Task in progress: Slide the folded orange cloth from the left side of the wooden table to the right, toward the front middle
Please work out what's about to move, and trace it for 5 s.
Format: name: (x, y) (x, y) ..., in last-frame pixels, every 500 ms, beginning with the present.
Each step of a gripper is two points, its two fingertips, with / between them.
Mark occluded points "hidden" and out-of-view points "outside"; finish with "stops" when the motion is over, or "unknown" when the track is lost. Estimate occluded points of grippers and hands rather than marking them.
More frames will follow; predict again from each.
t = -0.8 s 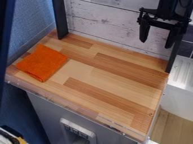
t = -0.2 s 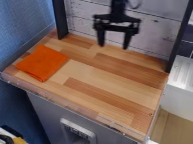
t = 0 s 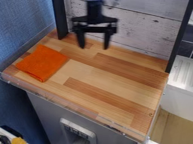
folded orange cloth: (42, 63) (42, 63) (42, 63) (42, 63) (42, 63) (42, 63) (42, 63) (42, 62) (60, 69) (73, 74) (86, 79)
black robot gripper: (82, 48)/(106, 49) (48, 51)/(72, 48) (32, 50)/(56, 46) (28, 52)/(51, 49) (35, 54)/(53, 52) (46, 59)/(52, 58) (49, 63)/(52, 62) (49, 64)/(53, 63) (67, 72)/(71, 72) (80, 77)/(83, 77) (93, 82)/(96, 82)

